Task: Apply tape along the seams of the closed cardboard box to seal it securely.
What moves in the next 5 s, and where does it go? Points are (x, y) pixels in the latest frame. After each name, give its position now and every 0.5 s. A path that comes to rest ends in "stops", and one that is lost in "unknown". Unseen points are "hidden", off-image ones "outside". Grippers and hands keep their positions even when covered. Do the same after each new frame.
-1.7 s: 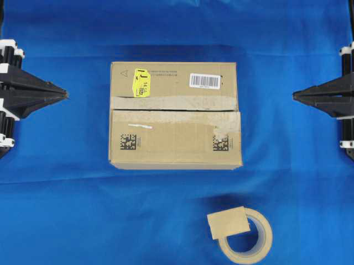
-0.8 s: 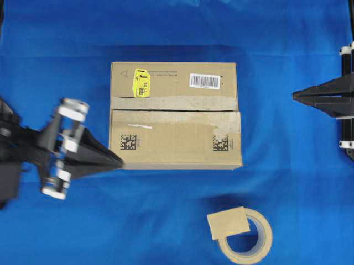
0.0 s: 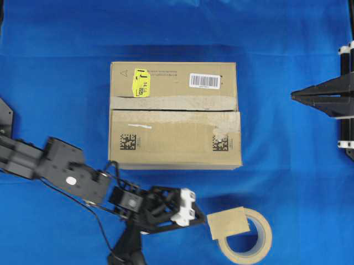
piece of beige tape: (228, 223) (228, 223) (228, 223) (227, 224) (226, 223) (202, 160) (188, 115) (185, 107) (181, 108) stops
robot's left gripper: (188, 222) (211, 224) (210, 220) (209, 220) (213, 218) (187, 157) (168, 105) (169, 101) (158, 107) stops
robot's right gripper: (310, 98) (308, 100) (305, 101) (305, 101) (302, 102) (301, 103) (292, 106) (283, 106) (275, 98) (243, 95) (199, 89)

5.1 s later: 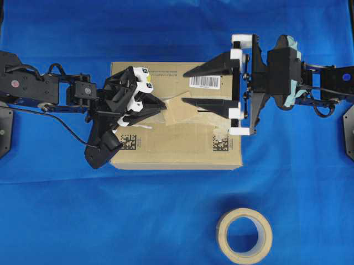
robot's left gripper: (157, 108) (157, 108) (157, 108) (157, 109) (157, 108) (165, 105) (161, 106) (158, 107) (155, 106) (155, 101) (161, 106)
robot's right gripper: (197, 88) (190, 98) (186, 108) (186, 106) (187, 108) (187, 108) (187, 108) (188, 108) (188, 108) (188, 108) (192, 107)

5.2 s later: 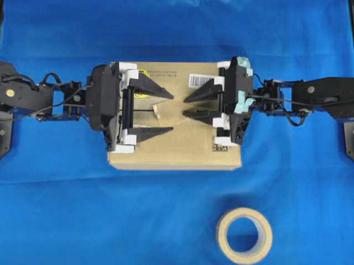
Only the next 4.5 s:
robot's left gripper: (163, 110) (165, 106) (167, 110) (161, 108) (145, 107) (156, 120) (162, 125) (142, 118) (104, 106) (49, 107)
robot's right gripper: (193, 106) (196, 100) (188, 99) (187, 100) (198, 98) (186, 112) (191, 116) (212, 110) (250, 98) (304, 109)

